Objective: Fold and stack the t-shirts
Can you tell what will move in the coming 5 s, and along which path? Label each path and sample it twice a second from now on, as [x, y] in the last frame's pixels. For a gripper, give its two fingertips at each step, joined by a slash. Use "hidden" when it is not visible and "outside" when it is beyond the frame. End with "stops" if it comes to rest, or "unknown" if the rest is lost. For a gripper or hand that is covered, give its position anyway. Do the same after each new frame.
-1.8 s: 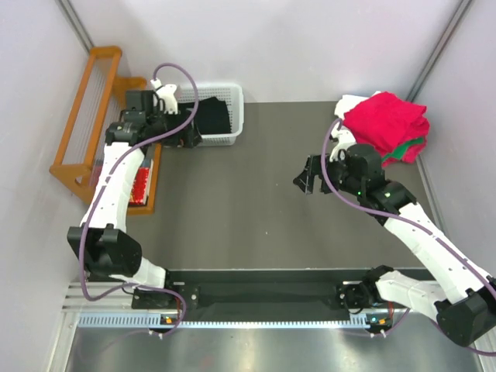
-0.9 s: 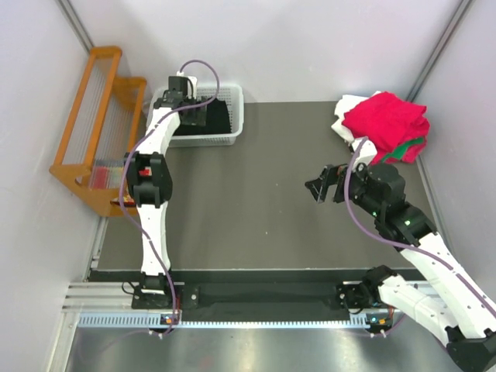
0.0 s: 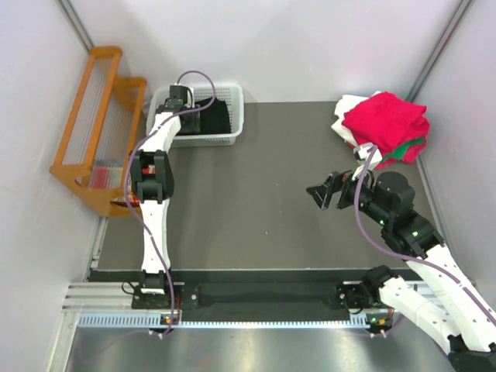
black t-shirt with blue flower: [200, 118] [198, 118] [194, 116] [207, 106] [203, 127] [220, 169] [273, 206] [250, 224] [232, 228] [228, 228] [227, 228]
white plastic basket: [196, 115] [196, 115] [196, 115] [199, 117] [205, 121] stops
robot's left gripper: [182, 131]/[195, 131] [190, 129]/[190, 129] [185, 89]/[185, 89] [235, 95]/[235, 95] [158, 50]/[158, 50] [219, 108]/[219, 108] [249, 149]/[249, 149] [197, 188]/[197, 188] [161, 186]/[180, 188] [177, 174]/[195, 180] [178, 180]/[196, 185]
robot's right gripper: [308, 187]/[332, 179] [307, 187]/[331, 179] [304, 189]/[328, 180] [305, 191]/[328, 182] [306, 195]/[328, 185] [308, 196]/[329, 185] [308, 199]/[329, 190] [308, 200]/[330, 191] [309, 211]/[331, 200] [298, 232]/[318, 226] [283, 246]/[303, 242]

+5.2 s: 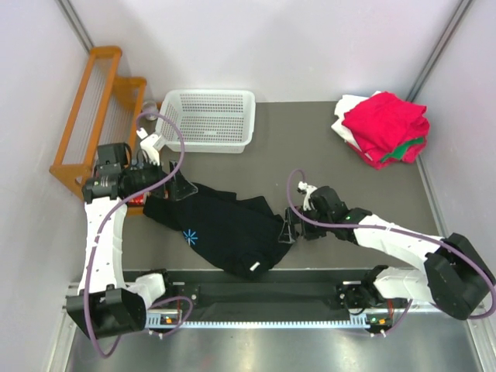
black t-shirt with blue flower: [227, 228] [227, 228] [227, 228] [227, 228] [227, 228] [227, 228] [227, 228] [227, 228] [233, 226] [253, 221] [266, 219]
robot's left gripper: [178, 182]/[196, 188] [176, 184]/[196, 190] [173, 182]/[194, 190] [166, 164]/[189, 174] [169, 185]/[191, 190] [167, 186]/[189, 189] [165, 187]/[187, 189] [157, 199]/[180, 199] [147, 189]/[171, 189] [156, 193]/[178, 193] [177, 204]/[194, 206]
robot's right gripper: [280, 239]/[301, 235] [276, 228]/[291, 233] [274, 233]/[293, 234] [282, 194]/[308, 187] [290, 221]/[313, 223] [280, 235]/[303, 237] [276, 235]/[296, 238] [283, 234]/[287, 235] [302, 217]/[303, 217] [320, 204]/[321, 204] [331, 200]/[332, 200]

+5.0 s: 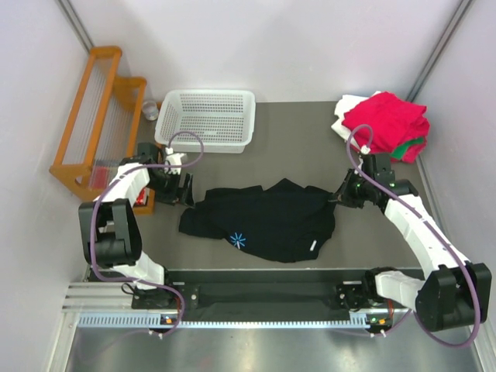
black t-shirt with blue flower: [266, 219] [267, 219] [256, 207] [244, 169] [262, 205] [258, 220] [254, 197] [271, 214] [279, 234] [273, 239] [273, 239]
robot's left gripper: [176, 204]/[194, 206] [201, 218]/[213, 219] [187, 205]/[187, 205] [174, 144]/[174, 144] [160, 151]/[160, 151] [168, 162]/[168, 162] [171, 159]/[171, 159] [177, 163]/[184, 172] [187, 182]/[201, 200] [188, 205]/[199, 214] [188, 215]/[201, 226]
robot's right gripper: [332, 200]/[332, 200] [330, 200]/[331, 200] [329, 200]/[329, 201] [335, 169]/[336, 169] [398, 164]/[398, 164] [381, 168]/[382, 168] [359, 169]/[359, 169] [369, 161]/[370, 162] [349, 169]/[349, 169] [354, 193]/[355, 193] [352, 207]/[359, 209]

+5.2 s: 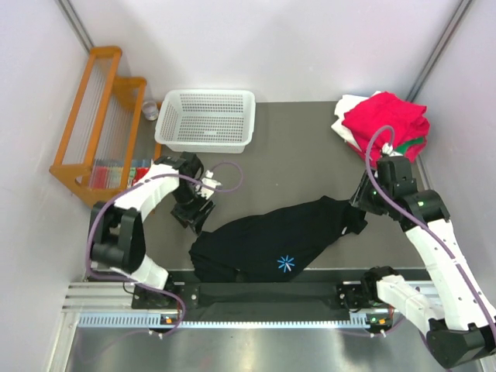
black t-shirt with blue flower: [274, 239] [275, 239] [275, 239] [275, 238] [266, 226] [255, 211] [255, 211] [255, 211] [255, 211] [261, 206] [271, 198]
robot's left gripper: [187, 227]/[198, 235] [192, 231]/[204, 237] [197, 238]/[207, 244] [203, 241]/[203, 241] [203, 180]/[203, 180] [180, 188]/[184, 189] [177, 203]/[193, 207] stops
robot's right gripper: [353, 200]/[361, 203] [353, 198]/[361, 201] [353, 198]/[361, 201] [353, 198]/[360, 200] [352, 196]/[358, 198] [346, 197]/[360, 201] [344, 202]/[362, 208] [352, 205]/[368, 214] [344, 196]/[352, 204] [329, 189]/[329, 190] [349, 133]/[350, 133]

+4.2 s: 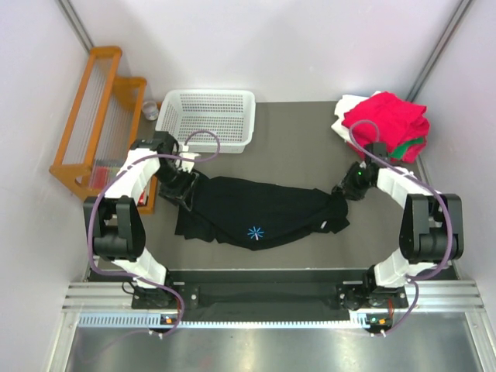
black t-shirt with blue flower: [255, 211] [264, 203] [274, 195] [282, 188] [284, 190] [284, 191] [285, 191] [285, 191] [288, 172] [295, 186] [297, 222]
robot's left gripper: [178, 205]/[190, 209] [174, 206]/[192, 211] [177, 204]/[194, 209] [195, 210]/[211, 218] [190, 218]/[202, 223] [197, 239]/[204, 241] [203, 236]/[203, 236] [197, 208]/[197, 208] [175, 129]/[175, 129] [130, 119]/[130, 119] [119, 146]/[119, 146]
robot's right gripper: [335, 192]/[342, 197] [329, 177]/[329, 177] [359, 127]/[360, 127] [365, 133]/[366, 133] [365, 140]/[366, 140] [365, 140]/[366, 140] [363, 143]/[363, 143] [361, 145]/[362, 145] [369, 135]/[370, 136] [470, 139]/[471, 139] [459, 159]/[460, 159]

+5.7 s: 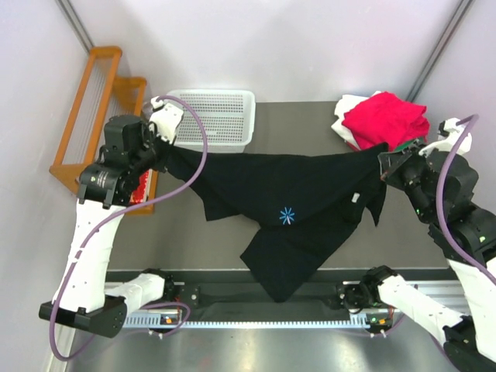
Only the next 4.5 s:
black t-shirt with blue flower: [288, 203] [284, 205] [281, 199] [286, 203] [292, 213] [290, 215] [289, 216] stops
robot's left gripper: [166, 148]/[166, 148] [165, 131]/[165, 131] [155, 108]/[155, 108] [185, 178]/[186, 178] [195, 177]/[197, 178] [205, 191]/[211, 194] [209, 193]/[220, 198] [211, 197]/[221, 200] [215, 192]/[222, 195] [219, 194]/[219, 194]
robot's right gripper: [382, 154]/[383, 154] [375, 150]/[376, 150] [373, 150]/[374, 150] [379, 152]/[380, 152] [380, 152]/[381, 153] [376, 155]/[377, 155] [369, 159]/[369, 159] stops

